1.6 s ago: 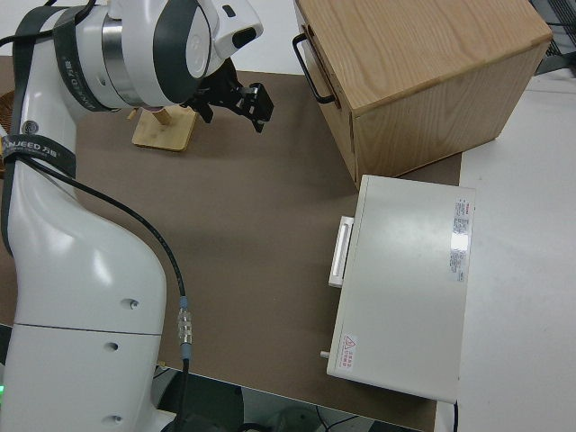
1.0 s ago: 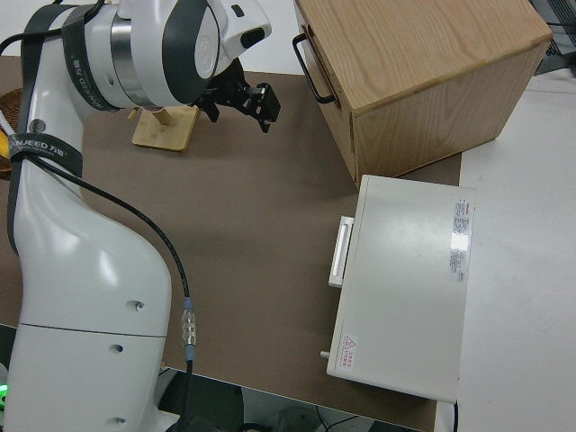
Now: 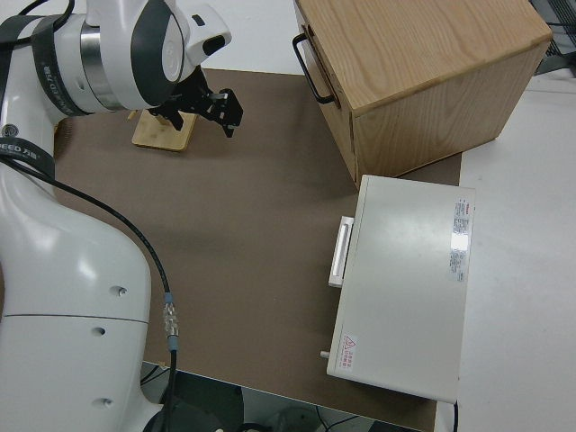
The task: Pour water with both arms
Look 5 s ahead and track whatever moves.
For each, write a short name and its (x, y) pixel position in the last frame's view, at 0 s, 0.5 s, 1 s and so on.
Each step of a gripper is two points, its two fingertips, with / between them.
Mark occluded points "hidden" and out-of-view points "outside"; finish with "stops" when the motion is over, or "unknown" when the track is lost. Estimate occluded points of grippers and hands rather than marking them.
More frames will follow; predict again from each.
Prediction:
pink mug: hidden hidden (162, 85) (162, 85) (162, 85) (163, 84) (165, 83) (168, 82) (178, 89) (198, 106) (219, 122)
black robot gripper: (178, 130)/(229, 137) (164, 124)/(208, 129) (151, 118)/(188, 121) (151, 108)/(184, 109) (151, 99)/(179, 97) (152, 92)/(176, 87) (160, 91)/(178, 87) (169, 91)/(180, 87) (182, 96)/(190, 92) (203, 109)/(211, 107) (223, 122)/(231, 121)

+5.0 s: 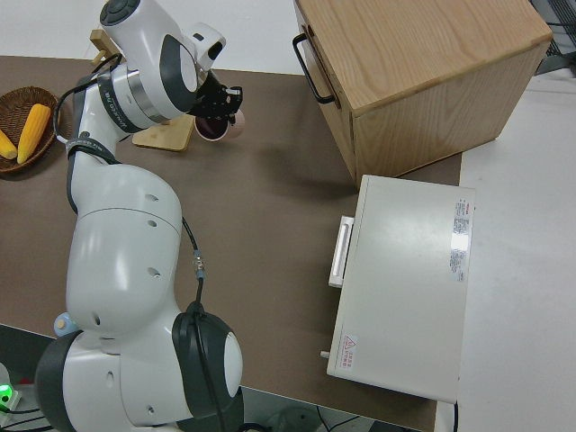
pink mug: (219, 122) (165, 148) (112, 174) (70, 195) (71, 193) stops
black robot gripper: (223, 122)/(231, 121) (168, 150)/(176, 151) (113, 178)/(120, 181) (68, 197)/(77, 202) (62, 179)/(82, 189) (56, 161)/(87, 176) (69, 145)/(109, 162) (132, 135)/(178, 147) (182, 128)/(233, 137) (197, 130)/(249, 141) (198, 131)/(250, 141)

